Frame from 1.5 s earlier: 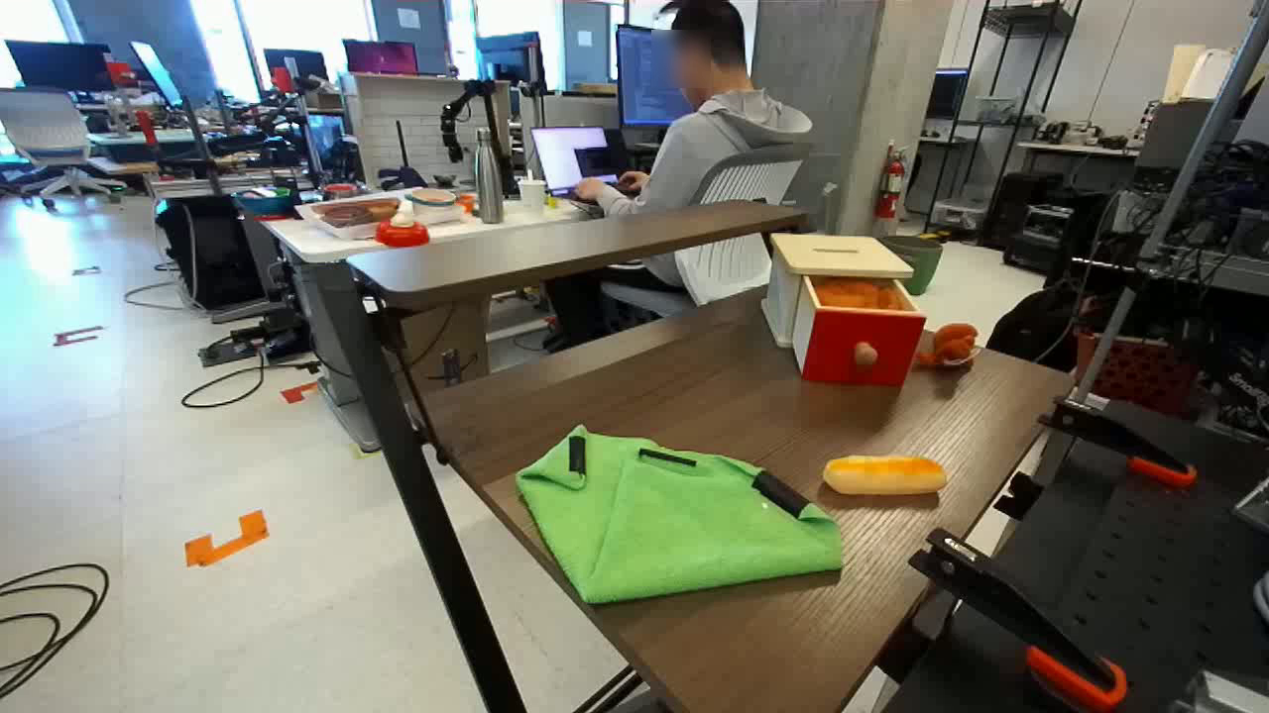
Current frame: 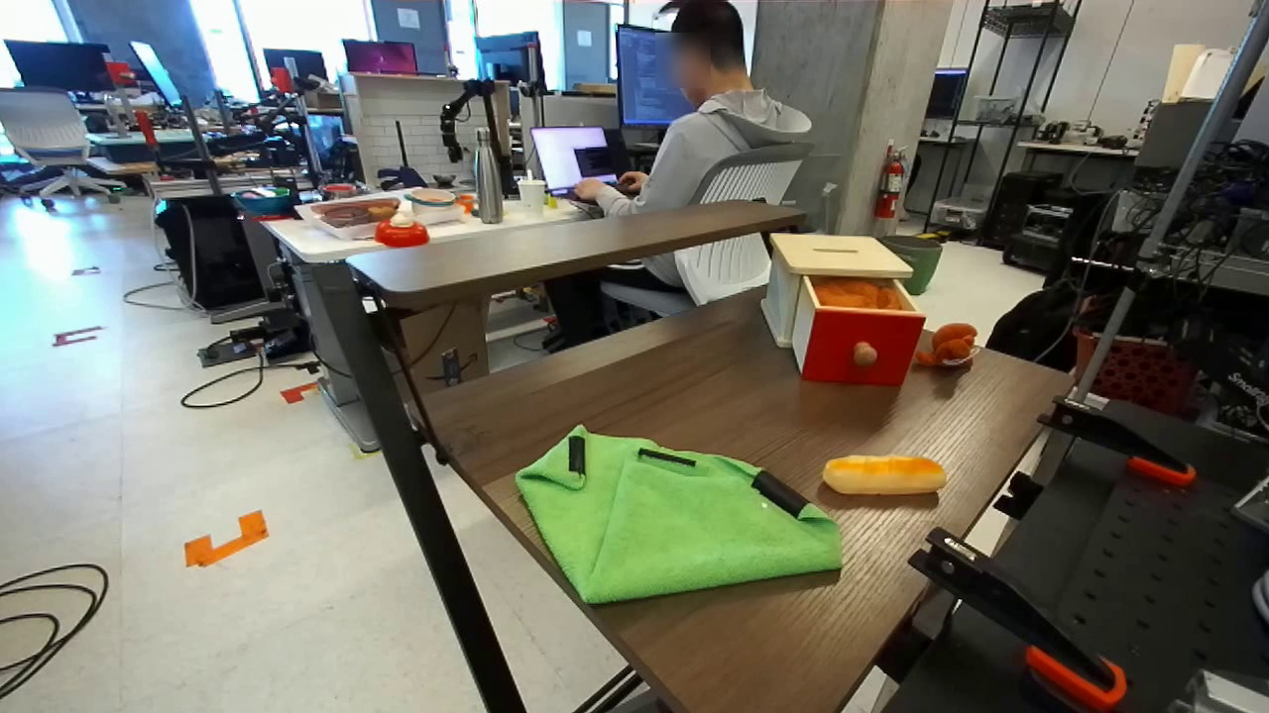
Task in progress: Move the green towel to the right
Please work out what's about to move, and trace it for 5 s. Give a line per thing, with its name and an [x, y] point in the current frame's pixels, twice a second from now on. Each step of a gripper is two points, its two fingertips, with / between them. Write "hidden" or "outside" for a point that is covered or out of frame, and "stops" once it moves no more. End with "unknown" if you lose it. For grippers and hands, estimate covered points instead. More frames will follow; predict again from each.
green towel: [664, 521] [664, 521] [664, 521] [664, 521] [664, 521] [663, 515] [663, 503] [672, 458] [680, 412] [683, 396] [684, 391]
black robot gripper: outside [1069, 141]/[1025, 145] [857, 342]/[859, 297] [744, 456]/[775, 393] [692, 541]/[732, 465] [685, 543]/[722, 469] [678, 538]/[714, 467] [677, 486]/[718, 431] [676, 434]/[723, 396] [675, 416]/[724, 382] [672, 411]/[724, 375]

